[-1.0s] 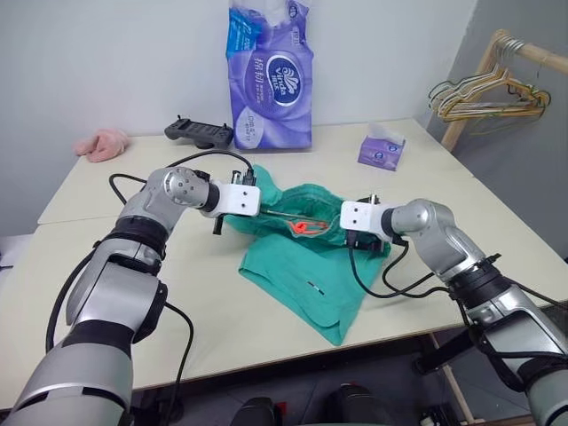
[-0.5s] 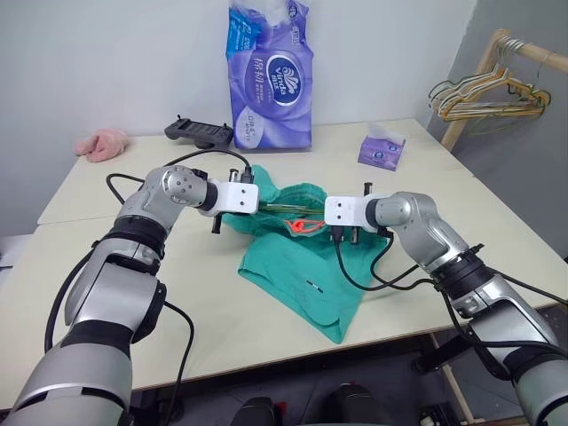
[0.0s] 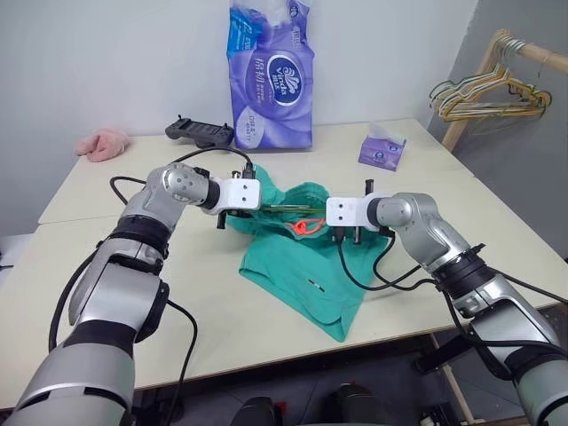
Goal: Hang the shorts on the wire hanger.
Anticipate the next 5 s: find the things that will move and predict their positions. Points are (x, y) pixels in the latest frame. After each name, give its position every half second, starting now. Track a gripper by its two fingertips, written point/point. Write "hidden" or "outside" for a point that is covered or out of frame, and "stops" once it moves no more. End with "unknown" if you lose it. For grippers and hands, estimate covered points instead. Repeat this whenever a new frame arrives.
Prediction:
green shorts with orange drawstring: (309, 248) (320, 249) (352, 252) (399, 246) (477, 241) (506, 244) (517, 246) (529, 248) (527, 254) (526, 258) (525, 258)
wire hanger: (300, 209) (325, 210) (384, 208) (448, 201) hidden hidden hidden hidden hidden hidden hidden
left gripper: (265, 199)/(263, 215) (267, 187)/(265, 227) (290, 192)/(296, 231) (361, 181)/(373, 222) (426, 163)/(443, 211) (452, 150)/(473, 200) (461, 143)/(484, 194) (470, 137)/(494, 188) (469, 135)/(494, 186) (467, 134)/(493, 184) (461, 133)/(489, 181)
right gripper: (325, 214)/(325, 219) (351, 217)/(350, 223) (406, 228)/(404, 234) (458, 233)/(455, 238) outside outside outside outside outside outside outside

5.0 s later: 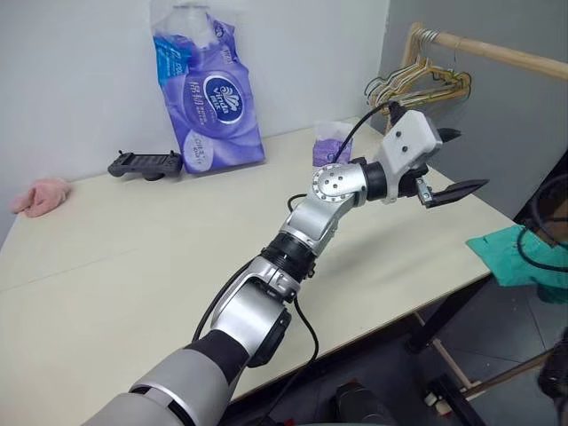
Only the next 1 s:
green shorts with orange drawstring: (525, 258) (525, 256) (553, 303)
left gripper: (461, 133)/(489, 181) (343, 165)/(375, 192) (194, 213)/(246, 213)
right gripper: outside (447, 178)/(508, 185) (348, 193)/(391, 188)

